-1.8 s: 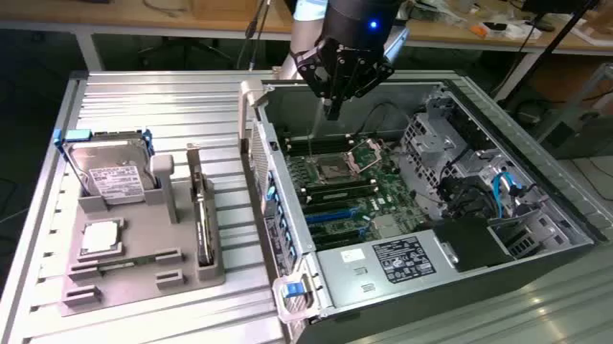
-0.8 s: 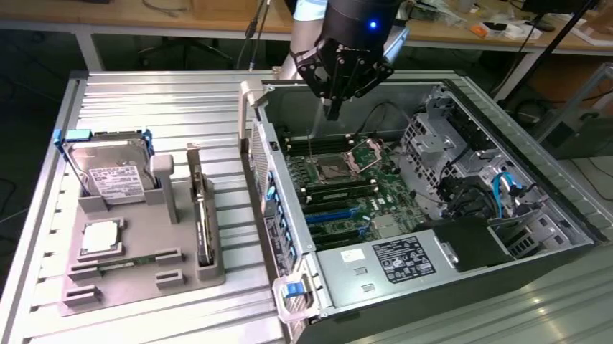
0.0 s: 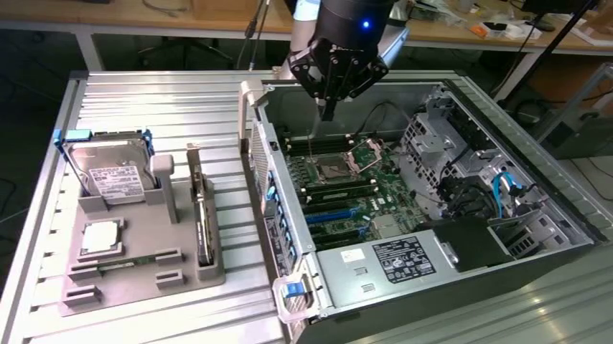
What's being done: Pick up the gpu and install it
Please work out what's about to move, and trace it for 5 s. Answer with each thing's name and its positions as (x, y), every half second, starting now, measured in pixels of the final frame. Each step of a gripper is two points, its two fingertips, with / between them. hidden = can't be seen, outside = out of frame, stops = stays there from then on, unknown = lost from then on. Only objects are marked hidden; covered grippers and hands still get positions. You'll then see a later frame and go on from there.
gripper: (326, 115)/(325, 115) (321, 116)/(321, 116) (317, 116)/(316, 116) (312, 116)/(311, 116) (306, 116)/(306, 116) (299, 117)/(299, 117) (292, 117)/(292, 117) (286, 117)/(285, 117) (275, 118)/(275, 118) (270, 118)/(269, 118) (263, 119)/(263, 119)

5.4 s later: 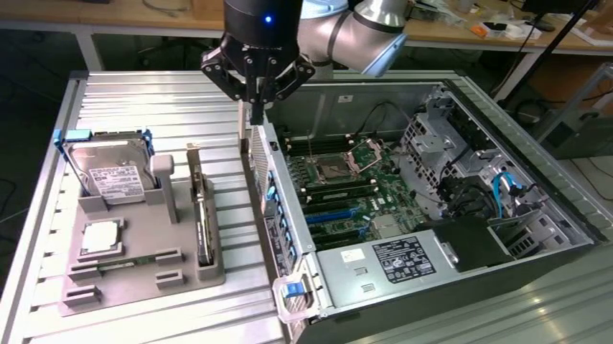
gripper: (257, 119)/(256, 119) (249, 119)/(248, 119) (241, 120)/(240, 120) (234, 120)/(233, 120) (226, 121)/(226, 121) (219, 121)/(219, 121) (213, 122)/(212, 122) (206, 122)/(205, 122) (197, 123)/(196, 123) (190, 123)/(189, 123) (189, 123)/(188, 123)

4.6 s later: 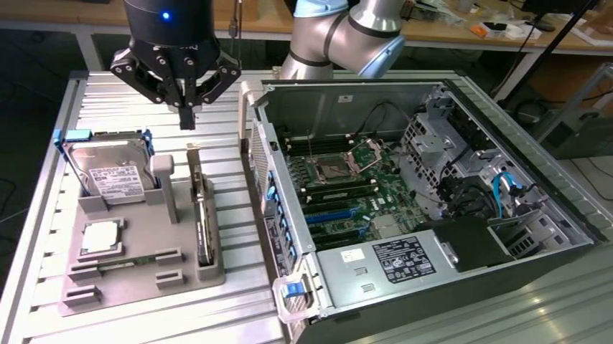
gripper: (189, 123)/(188, 123) (189, 123)/(188, 123) (189, 123)/(188, 123) (189, 123)/(188, 123) (189, 123)/(187, 123) (199, 123)/(177, 123) (204, 122)/(172, 123) stops

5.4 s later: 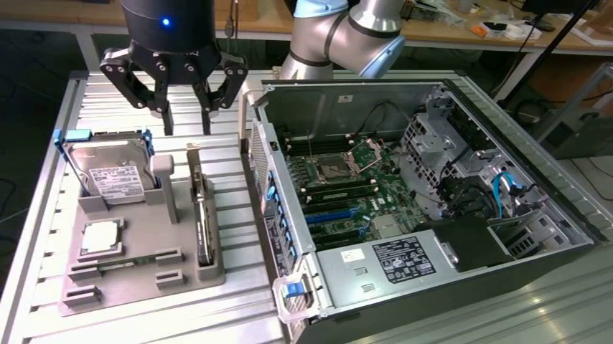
gripper: (205, 128)/(172, 129) (205, 130)/(172, 131) (206, 130)/(172, 131) (206, 131)/(172, 131) (206, 132)/(172, 133) (206, 135)/(172, 136) (206, 138)/(172, 138) (207, 141)/(172, 141) (207, 143)/(172, 144) stops

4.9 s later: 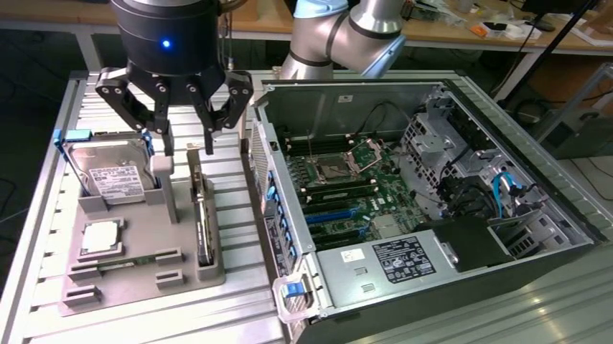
gripper: (208, 148)/(173, 149) (208, 150)/(173, 151) (208, 151)/(173, 152) (208, 152)/(173, 154) (208, 154)/(173, 155) (209, 156)/(173, 157) (209, 159)/(173, 160) (209, 161)/(173, 162) stops

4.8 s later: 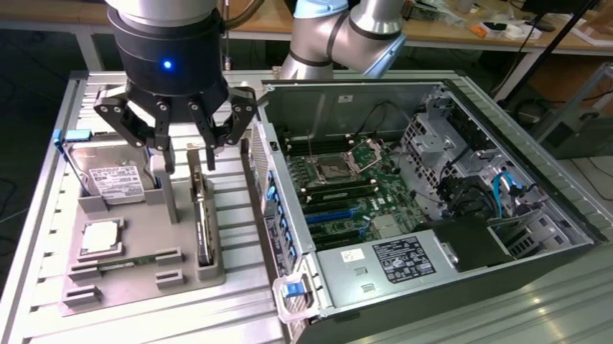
gripper: (209, 163)/(173, 165) (210, 165)/(174, 166) (210, 166)/(174, 168) (210, 166)/(174, 168) (210, 167)/(174, 168) (210, 168)/(175, 170) (210, 171)/(175, 173) (210, 176)/(176, 177) (211, 180)/(177, 182) (211, 187)/(179, 189) (212, 191)/(179, 193)

